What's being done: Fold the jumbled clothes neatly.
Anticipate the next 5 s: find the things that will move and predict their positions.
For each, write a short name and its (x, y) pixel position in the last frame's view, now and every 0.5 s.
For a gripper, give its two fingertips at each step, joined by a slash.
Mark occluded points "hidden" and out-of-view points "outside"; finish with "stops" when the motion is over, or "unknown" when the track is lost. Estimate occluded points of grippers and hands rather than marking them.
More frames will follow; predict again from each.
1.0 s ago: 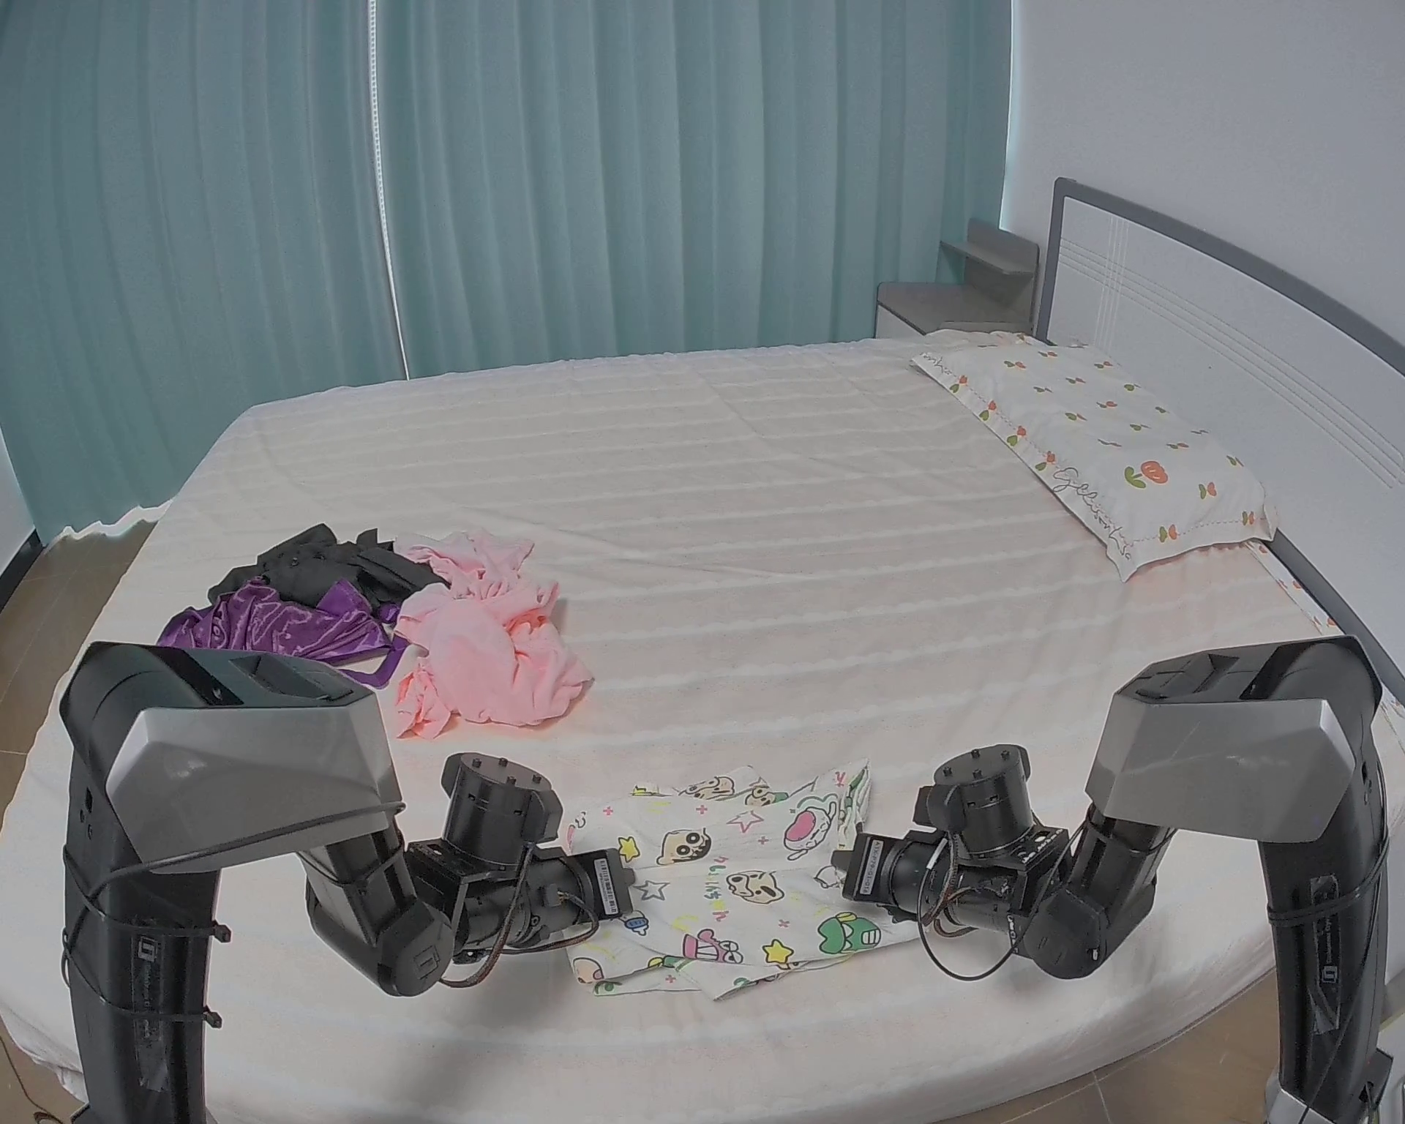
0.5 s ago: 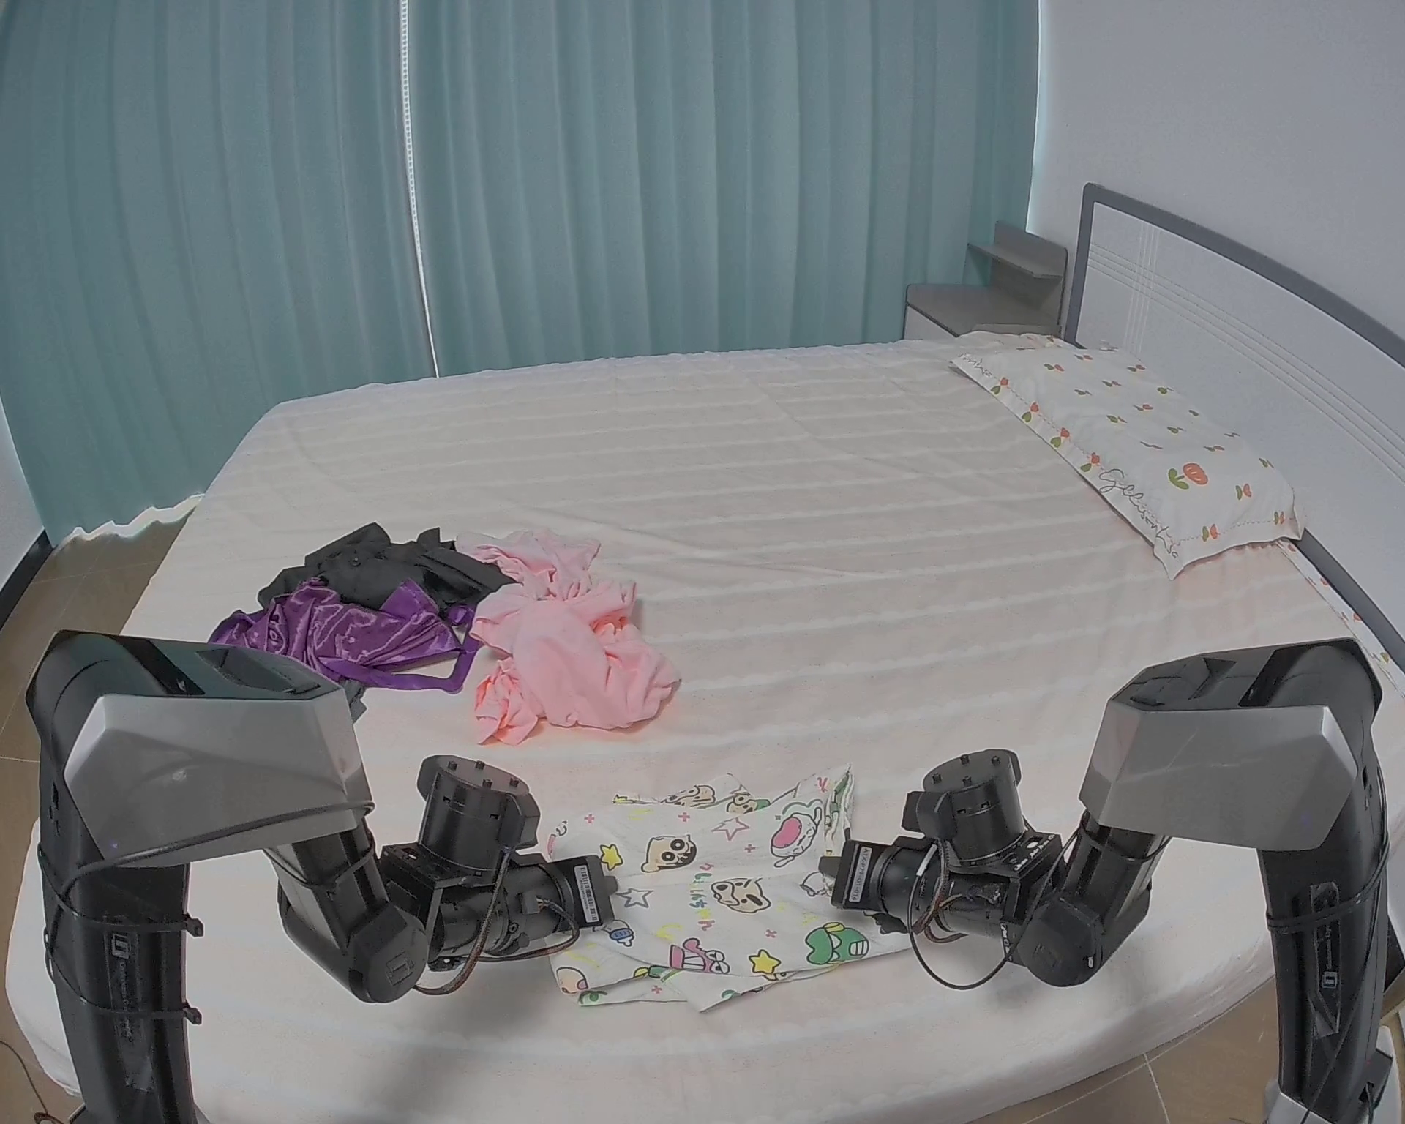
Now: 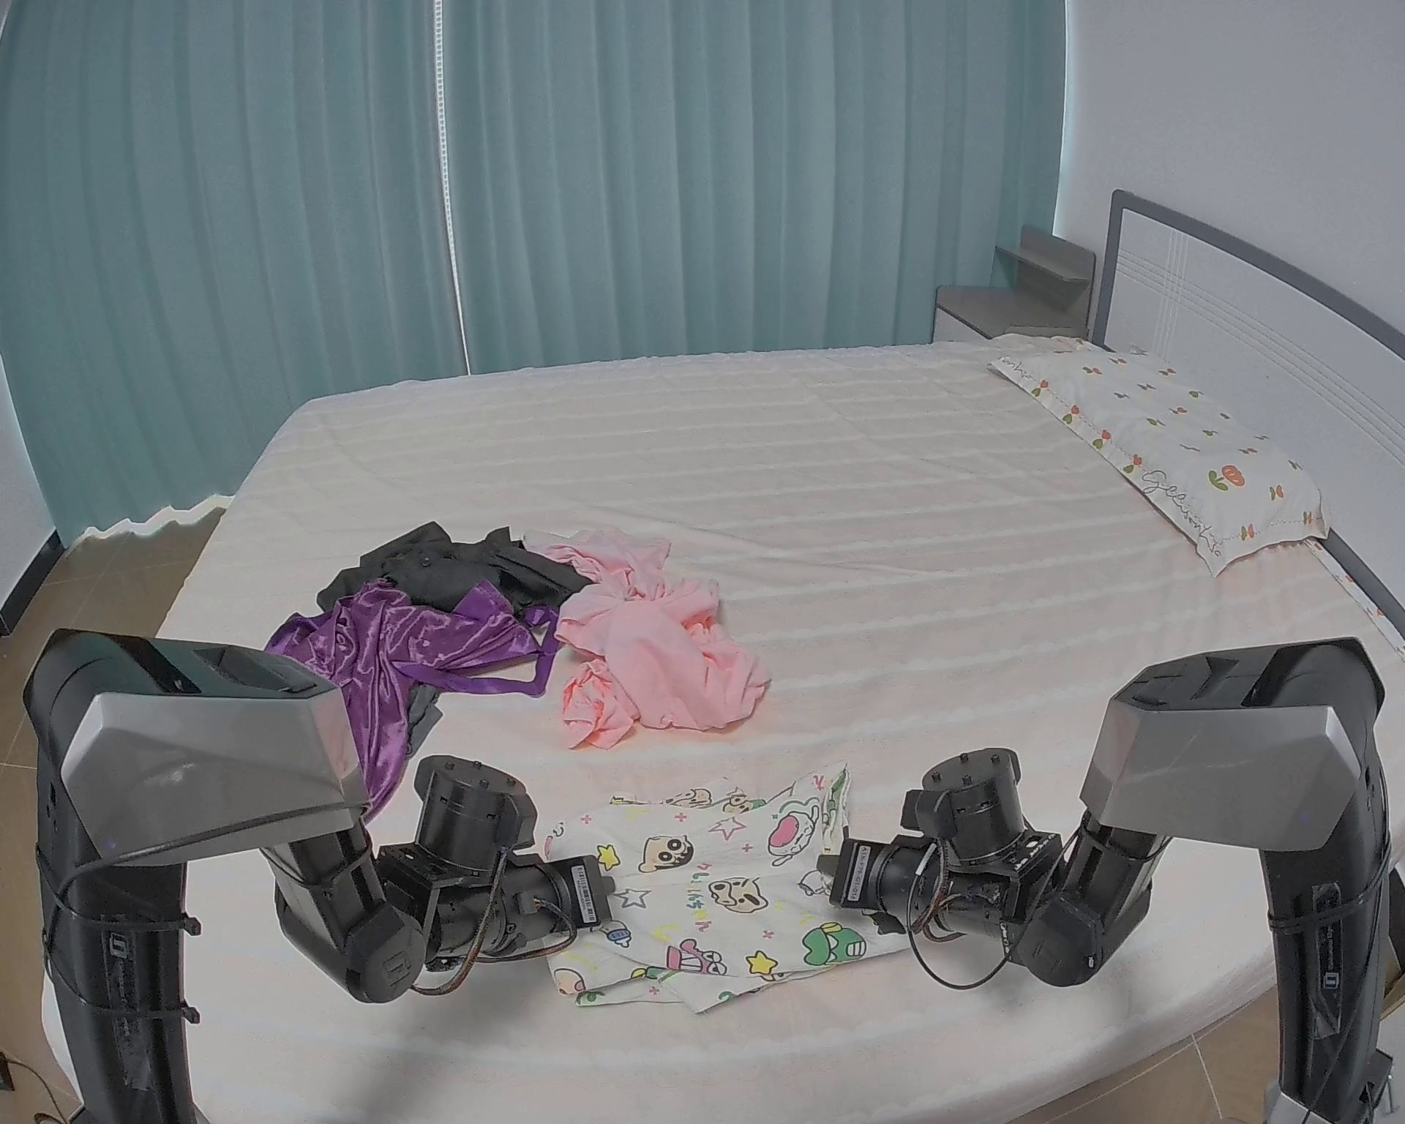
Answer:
white cartoon-print garment: (716, 889) (717, 893) (722, 898) (723, 898) (728, 898) (732, 898) (736, 897) (738, 892) (741, 887) stops
robot's left gripper: (589, 883)/(600, 881) (577, 893)/(600, 888) (529, 900)/(617, 875) (493, 899)/(564, 852) (483, 902)/(553, 854) (483, 903)/(553, 855) (483, 903)/(553, 855) (482, 902)/(552, 853) (482, 902)/(551, 854) (482, 901)/(551, 853) (474, 886)/(543, 836)
robot's right gripper: (833, 854)/(838, 855) (839, 856)/(847, 858) (824, 874)/(910, 883) (854, 936)/(902, 932) (907, 946)/(912, 945) (897, 939)/(935, 931) (864, 797)/(951, 802) (825, 799)/(908, 809) (872, 788)/(876, 789) (884, 762)/(888, 763) (875, 733)/(956, 757)

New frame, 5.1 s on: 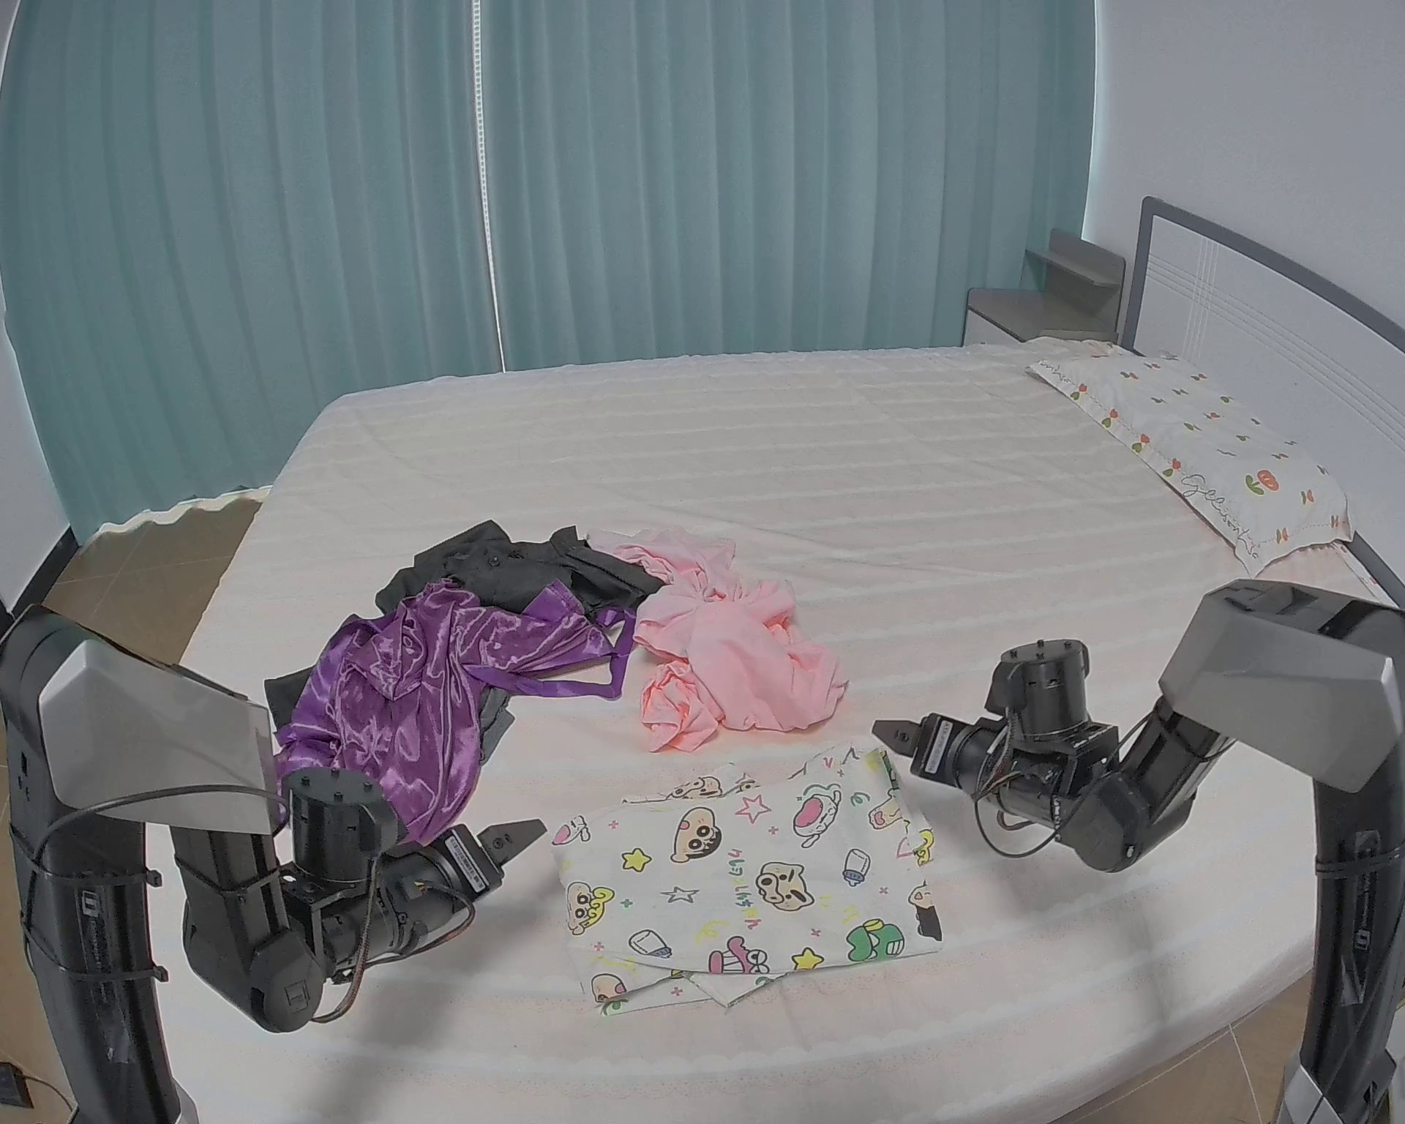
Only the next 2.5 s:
robot's left gripper: (466, 871)/(534, 822) (368, 786)/(448, 751) (240, 782)/(331, 768) (75, 845)/(160, 853) outside/(29, 873) (3, 901)/(91, 936)
robot's right gripper: (890, 716)/(971, 743) (1039, 637)/(1124, 672) (1260, 694)/(1329, 710) (1356, 860)/outside (1344, 921)/outside (1343, 924)/outside

